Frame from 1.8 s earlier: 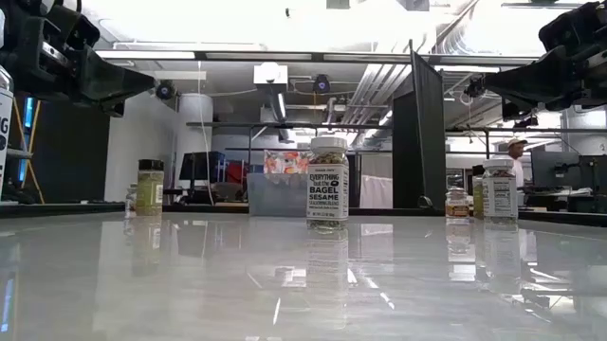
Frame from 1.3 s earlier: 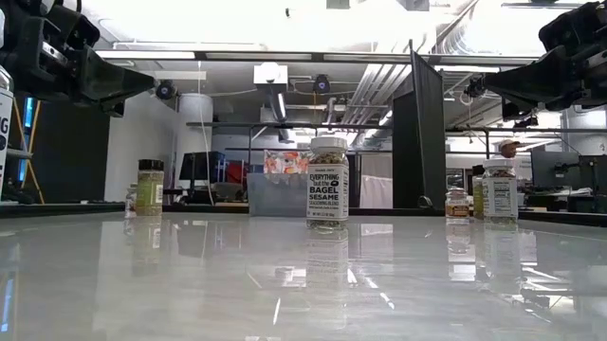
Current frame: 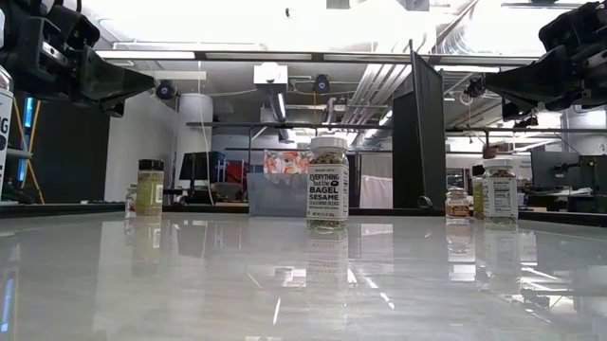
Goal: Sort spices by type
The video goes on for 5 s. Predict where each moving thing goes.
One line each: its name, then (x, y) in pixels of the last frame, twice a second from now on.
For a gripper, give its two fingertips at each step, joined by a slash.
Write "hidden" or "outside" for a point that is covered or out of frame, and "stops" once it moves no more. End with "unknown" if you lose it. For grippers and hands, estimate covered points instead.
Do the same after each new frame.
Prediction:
robot's right gripper: (485, 87)/(485, 87) (485, 87)/(485, 87) (485, 87)/(485, 87) (483, 76)/(483, 76) (475, 9)/(475, 9) (476, 76)/(476, 76) (481, 128)/(511, 128) (481, 168)/(519, 161) (481, 184)/(517, 177) (485, 185)/(512, 180) (495, 164)/(515, 161)

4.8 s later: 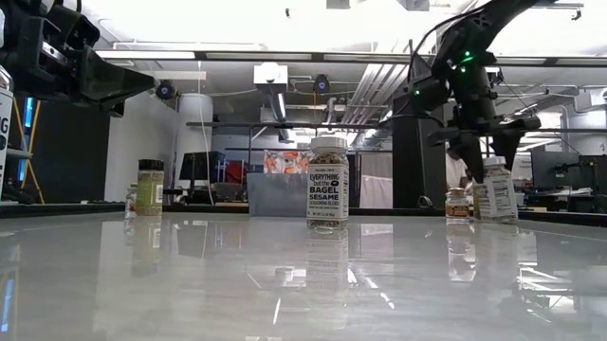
robot's right gripper: (485, 183)/(507, 180) (478, 64)/(494, 79) outside outside outside outside outside outside outside outside outside

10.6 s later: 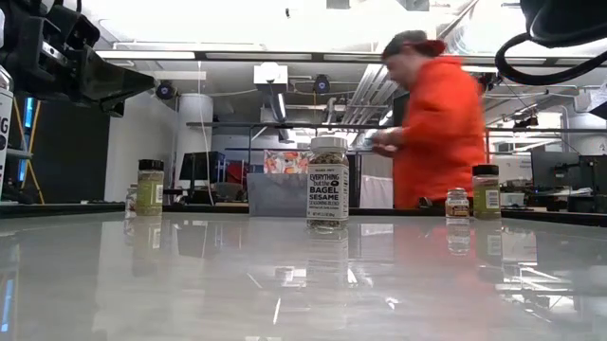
white-lidded bagel seasoning jar: (327, 184) (327, 184) (327, 184) (327, 184) (327, 184) (327, 184) (337, 211) (337, 212) (339, 212) (357, 211) (386, 142)
robot's right gripper: outside outside outside (508, 85)/(508, 85) (316, 38)/(330, 75) (292, 105)/(315, 123) (317, 157)/(339, 159) (322, 156)/(368, 172) (322, 203)/(386, 214) (323, 215)/(371, 225) (369, 145)/(393, 151)

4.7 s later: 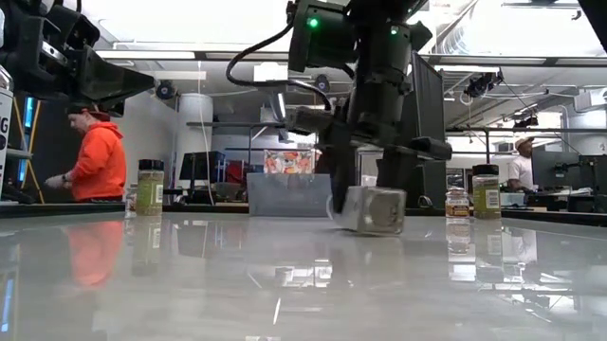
white-lidded bagel seasoning jar: (368, 210) (397, 97) (357, 59) (314, 45) (318, 57) (314, 53) (310, 50) (307, 47) (307, 50) (297, 67) (245, 114)
robot's left gripper: (153, 83)/(153, 83) (153, 82)/(153, 82) outside (237, 11)/outside (287, 39)/(274, 6) (286, 34)/(278, 10) (289, 40)/(278, 13) (294, 43)/(286, 12) (299, 48)/(293, 24) (296, 49)/(293, 37) (247, 98)/(242, 92)
robot's right gripper: (343, 214)/(375, 218) (376, 99)/(398, 109) (335, 52)/(353, 72) (299, 31)/(308, 57) (305, 44)/(310, 66) (306, 44)/(310, 66) (297, 35)/(299, 56) (295, 37)/(296, 54) (295, 39)/(297, 55) (296, 40)/(297, 56) (316, 51)/(329, 72)

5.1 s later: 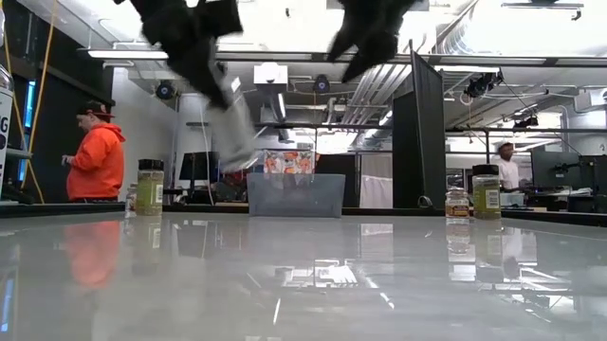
white-lidded bagel seasoning jar: (230, 126) (186, 179) (185, 179) (185, 179) (185, 179) (185, 179) (269, 179) (339, 179) (349, 180) (360, 181) (368, 182)
robot's left gripper: (226, 119)/(220, 114) (187, 175)/(179, 171) (200, 147)/(189, 136) (182, 104)/(172, 90) (188, 119)/(188, 119) (189, 130)/(189, 130) (242, 138)/(242, 138) (349, 141)/(349, 141) (297, 101)/(297, 101) (226, 34)/(226, 34) (204, 49)/(204, 49)
robot's right gripper: (332, 64)/(345, 84) (348, 74)/(363, 93) (343, 71)/(359, 91) (333, 62)/(350, 86) (333, 63)/(350, 87) (333, 63)/(350, 87) (333, 58)/(352, 84) (340, 41)/(358, 73) (349, 27)/(361, 65) (347, 117)/(346, 138) (370, 171)/(362, 184)

